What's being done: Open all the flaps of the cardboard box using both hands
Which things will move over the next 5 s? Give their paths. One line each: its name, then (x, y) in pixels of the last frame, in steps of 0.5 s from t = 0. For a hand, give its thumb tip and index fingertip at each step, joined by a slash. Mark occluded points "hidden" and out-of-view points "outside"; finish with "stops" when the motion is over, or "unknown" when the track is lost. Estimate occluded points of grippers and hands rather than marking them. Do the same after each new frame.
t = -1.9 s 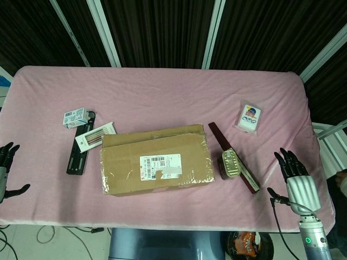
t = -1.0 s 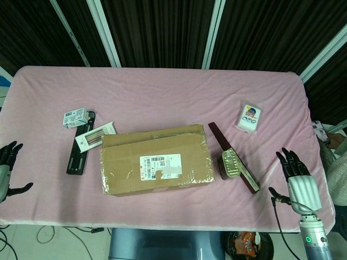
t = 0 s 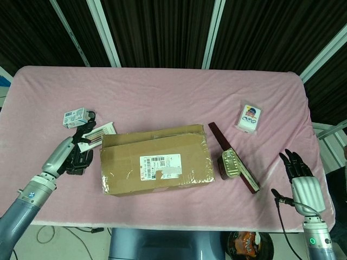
brown cardboard box: (157, 161) (158, 161) (157, 162) (159, 165) (160, 167) (161, 167) (162, 166) (162, 169) (162, 172) stops
left robot hand: (91, 151)/(95, 123) (105, 152)/(110, 128) (114, 154)/(120, 132) (120, 160)/(129, 135) (128, 168)/(140, 140) (130, 176)/(146, 146) (134, 187)/(155, 155) (140, 202)/(165, 170) (140, 212)/(168, 180) (136, 215)/(160, 176) (102, 194)/(110, 152)

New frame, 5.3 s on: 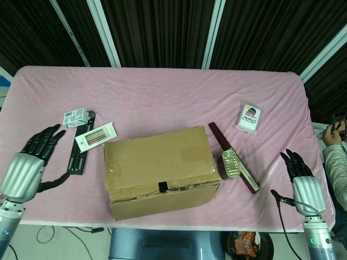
left robot hand: (69, 173)/(65, 131) (33, 182)/(16, 141) (28, 180)/(8, 139) (28, 178)/(6, 137) (27, 177)/(5, 136) (27, 176)/(4, 136) (26, 176)/(3, 135) (26, 175)/(3, 135) (26, 175)/(3, 135) (26, 175)/(3, 135) (28, 176)/(6, 135)
right robot hand: (271, 190)/(281, 153) (252, 187)/(260, 147) (205, 185)/(204, 141) (184, 187)/(181, 144) (178, 186)/(175, 144) (175, 182)/(173, 140) (173, 172)/(174, 127) (170, 148)/(174, 100) (169, 121)/(177, 75) (177, 114)/(186, 69) (194, 120)/(202, 74)

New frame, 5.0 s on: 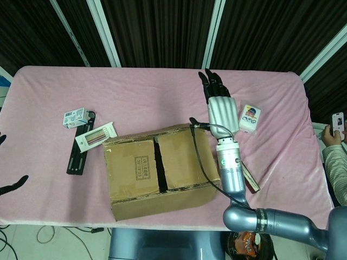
brown cardboard box: (162, 173) (162, 173) (162, 173) (162, 173) (162, 173) (162, 173) (162, 173) (159, 174) (153, 176) (150, 177) (149, 177)
left robot hand: (28, 176)/(5, 135) (31, 176)/(13, 136) (49, 171)/(43, 132) (85, 157)/(96, 129) (127, 148)/(147, 135) (151, 155)/(168, 148) (160, 160)/(175, 155) (157, 164)/(170, 160) (151, 165)/(163, 161) (147, 161)/(159, 157) (145, 158)/(156, 156)
right robot hand: (190, 119)/(199, 73) (239, 145)/(249, 103) (270, 171)/(279, 132) (281, 183)/(290, 145) stops

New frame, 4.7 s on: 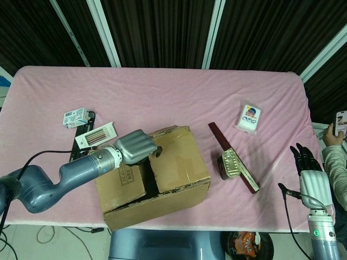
left robot hand: (145, 159)/(157, 155) (145, 157)/(156, 157) (141, 156)/(150, 157) (130, 158)/(140, 160) (112, 160)/(123, 160) (94, 161)/(106, 160) (75, 167)/(88, 167) (50, 172)/(73, 169) (44, 181)/(61, 142) (34, 187)/(28, 144) (29, 188)/(16, 147)
right robot hand: (279, 184)/(290, 146) (279, 184)/(291, 147) (279, 184)/(291, 147) (279, 184)/(291, 147) (279, 183)/(291, 146) (279, 183)/(291, 146) (279, 184)/(292, 146) (279, 184)/(292, 147) (278, 184)/(291, 146) (273, 181)/(282, 143) (244, 152)/(239, 127)

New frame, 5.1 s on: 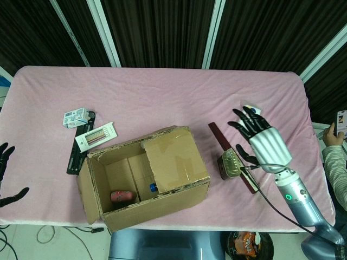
brown cardboard box: (149, 177) (149, 177) (149, 177) (149, 177) (149, 177) (151, 176) (153, 174) (153, 173) (152, 168) (151, 164) (151, 163)
right robot hand: (237, 145)/(228, 123) (178, 152)/(165, 146) (153, 176)/(137, 176) (152, 177)/(134, 173) (153, 176)/(134, 169) (156, 176)/(136, 167) (159, 174)/(137, 163) (162, 168)/(138, 153) (167, 158)/(143, 139) (172, 152)/(149, 132) (177, 145)/(154, 123)

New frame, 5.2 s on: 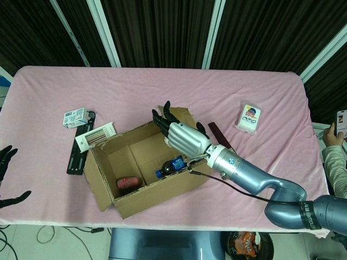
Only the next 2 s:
right robot hand: (179, 142)/(155, 119) (189, 136)/(166, 110) (201, 126)/(178, 97) (215, 117)/(194, 86) (230, 110)/(214, 79)

